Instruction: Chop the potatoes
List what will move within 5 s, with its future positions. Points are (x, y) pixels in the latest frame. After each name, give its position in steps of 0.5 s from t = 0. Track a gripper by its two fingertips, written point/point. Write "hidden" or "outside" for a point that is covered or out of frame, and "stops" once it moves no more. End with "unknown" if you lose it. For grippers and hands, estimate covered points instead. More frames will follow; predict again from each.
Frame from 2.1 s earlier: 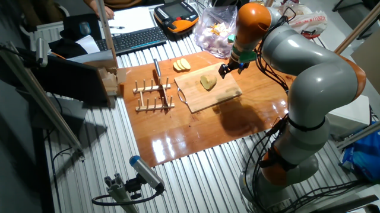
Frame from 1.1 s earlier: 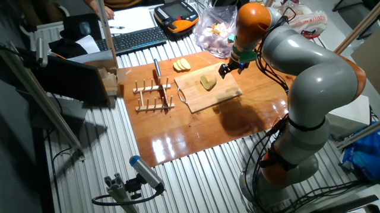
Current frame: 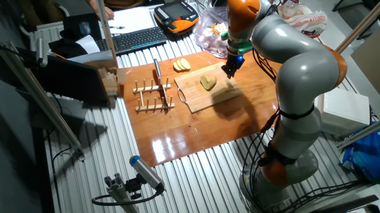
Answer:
gripper: (228, 77)/(231, 76) (230, 77)/(230, 77) (229, 77)/(229, 77) (229, 77)/(229, 77) (224, 73)/(224, 73) (215, 75)/(215, 75) (206, 83)/(206, 83) (196, 85)/(196, 85) (186, 87)/(186, 87) (185, 86)/(185, 86) (193, 85)/(193, 85)

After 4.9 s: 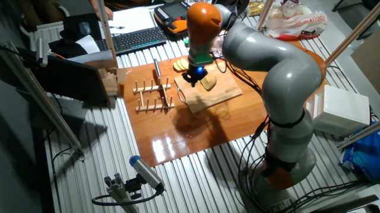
gripper: (192, 85)/(192, 85) (194, 85)/(194, 85) (194, 85)/(194, 85) (189, 84)/(189, 84) (176, 83)/(176, 83) (164, 85)/(165, 84) (156, 86)/(161, 84) (157, 85)/(162, 84) (159, 86)/(164, 85) (160, 87)/(164, 86) (163, 88)/(163, 88)

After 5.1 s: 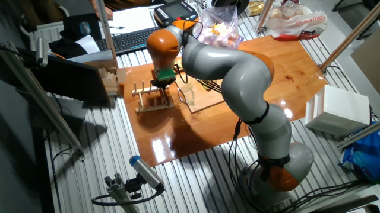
steel kitchen knife: (161, 85) (161, 82) (171, 79) (180, 76) (185, 74) (186, 73) (186, 72) (191, 69) (201, 63) (208, 60) (211, 60)
gripper: (162, 88)/(163, 87) (164, 85)/(164, 85) (174, 82)/(174, 82) (183, 75)/(184, 75) (186, 74)/(187, 74) (186, 74)/(187, 74) (186, 74)/(187, 74) (191, 69)/(192, 69) (200, 61)/(200, 61) (210, 59)/(210, 59) (212, 60)/(213, 60)

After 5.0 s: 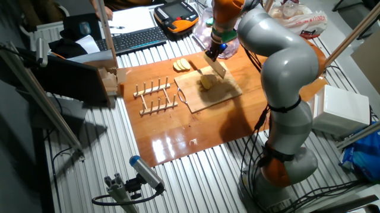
steel kitchen knife: (211, 60) (210, 63) (210, 66) (209, 70) (209, 72) (209, 72) (209, 72) (209, 73) (207, 73) (205, 73) (204, 74)
gripper: (212, 60)/(213, 60) (211, 64)/(211, 64) (210, 67)/(210, 67) (212, 70)/(212, 70) (211, 73)/(212, 73) (212, 73)/(212, 73) (211, 73)/(212, 73) (210, 74)/(211, 74) (209, 73)/(209, 73) (207, 75)/(207, 75) (206, 76)/(207, 75)

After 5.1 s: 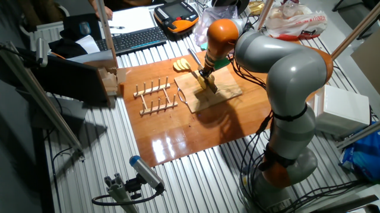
steel kitchen knife: (204, 74) (202, 74) (201, 74) (200, 75) (199, 76) (199, 76) (199, 76) (196, 73) (191, 71) (188, 70) (186, 70)
yellow potato slice: (202, 83) (201, 83) (201, 83) (201, 83) (201, 83) (201, 83) (201, 84) (197, 86) stops
gripper: (206, 76)/(206, 76) (205, 77)/(205, 77) (203, 78)/(203, 78) (202, 78)/(202, 78) (201, 78)/(201, 78) (201, 77)/(201, 77) (200, 78)/(200, 77) (200, 74)/(200, 74) (193, 73)/(194, 73) (187, 73)/(188, 73) (187, 72)/(188, 72)

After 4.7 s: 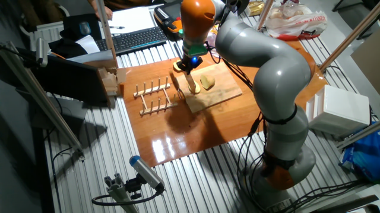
steel kitchen knife: (187, 69) (185, 70) (178, 69) (170, 73) (164, 76) (164, 77) (164, 80) stops
gripper: (187, 73)/(188, 72) (187, 73)/(187, 72) (180, 71)/(180, 71) (169, 75)/(169, 75) (164, 76)/(164, 76) (164, 77)/(164, 77) (165, 82)/(166, 82) (166, 84)/(166, 84) stops

